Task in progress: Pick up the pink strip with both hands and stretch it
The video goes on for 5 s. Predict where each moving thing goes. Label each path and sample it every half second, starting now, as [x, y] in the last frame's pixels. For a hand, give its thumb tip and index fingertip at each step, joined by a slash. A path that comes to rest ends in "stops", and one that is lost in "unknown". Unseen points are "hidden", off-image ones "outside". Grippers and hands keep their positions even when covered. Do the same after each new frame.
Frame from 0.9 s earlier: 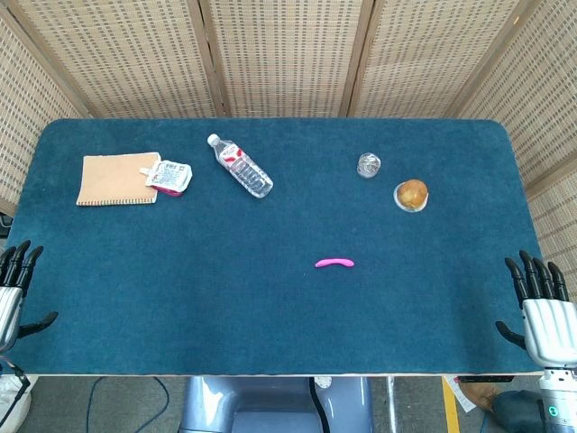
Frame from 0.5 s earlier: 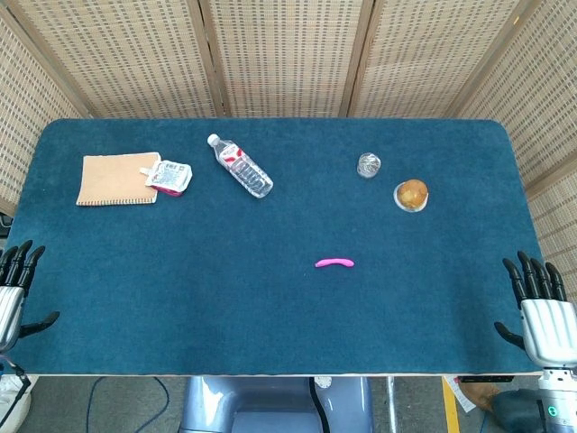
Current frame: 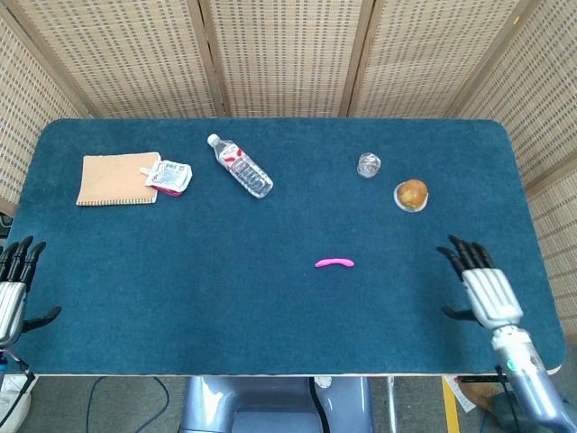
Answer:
pink putty strip: [334, 262] [334, 262] [334, 262] [334, 262] [334, 266] [331, 267] [318, 260] [282, 251] [247, 243] [238, 242] [241, 244]
left robot hand: [60, 308]/[45, 243] [59, 301]/[42, 237] [61, 300]/[46, 237] [61, 300]/[47, 236] [61, 300]/[47, 237] [62, 300]/[48, 237] [65, 294]/[51, 230] [78, 274]/[69, 210] [108, 254]/[108, 190] [161, 248]/[168, 202] [206, 254]/[214, 223]
right robot hand: [443, 309]/[438, 248] [371, 264]/[366, 244] [351, 268]/[348, 252] [342, 270]/[340, 258] [341, 271]/[340, 260] [338, 270]/[338, 261] [327, 265]/[327, 255] [293, 256]/[293, 245] [257, 247]/[258, 238] [247, 246]/[249, 237] [250, 246]/[251, 238]

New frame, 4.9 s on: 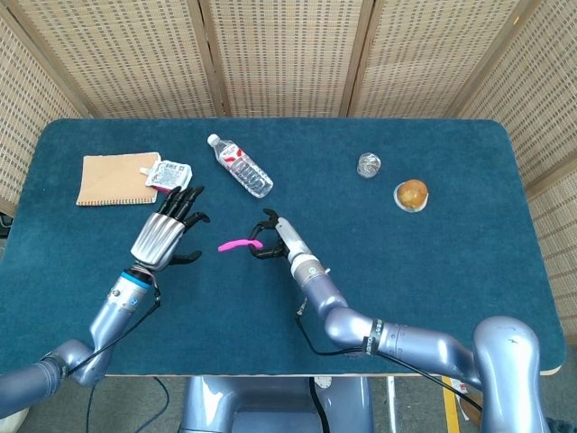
pink putty strip: [241, 244] [243, 244] [246, 245] [247, 245] [247, 245] [247, 244] [247, 244] [248, 244] [249, 243] [250, 239] [252, 232]
left robot hand: [201, 253]/[209, 221] [225, 258]/[232, 232] [235, 254]/[240, 235] [236, 254]/[240, 238] [239, 252]/[242, 238] [241, 249]/[243, 238] [242, 248]/[243, 239] [241, 247]/[242, 240] [242, 247]/[243, 239] [239, 243]/[241, 236] [232, 234]/[234, 227]
right robot hand: [250, 246]/[251, 238] [252, 246]/[252, 238] [255, 248]/[256, 240] [256, 248]/[256, 240] [256, 248]/[256, 240] [256, 248]/[256, 240] [257, 249]/[257, 241] [258, 249]/[258, 241] [261, 248]/[261, 241] [268, 244]/[268, 238] [282, 238]/[282, 231]

